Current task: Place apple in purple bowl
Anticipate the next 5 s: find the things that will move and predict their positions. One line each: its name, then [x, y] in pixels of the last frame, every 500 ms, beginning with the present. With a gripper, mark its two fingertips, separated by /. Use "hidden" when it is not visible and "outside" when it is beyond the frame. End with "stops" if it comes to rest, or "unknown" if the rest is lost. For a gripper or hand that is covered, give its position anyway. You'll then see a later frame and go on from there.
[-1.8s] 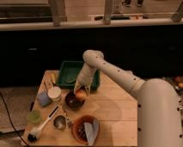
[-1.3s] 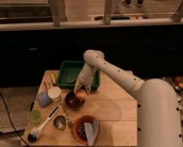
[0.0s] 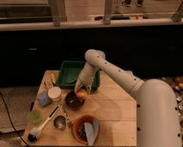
red-orange apple: [82, 94] [82, 94] [82, 94] [83, 93] [82, 93] [79, 93] [76, 93] [74, 93] [75, 97] [77, 101] [75, 100]
robot's right gripper: [82, 96]/[77, 95] [82, 96]/[77, 95] [83, 96]/[77, 95] [83, 96]/[77, 94] [83, 95]/[78, 94] [77, 95]/[76, 95] [78, 96]/[71, 95] [82, 96]/[65, 94] [82, 95]/[64, 94] stops

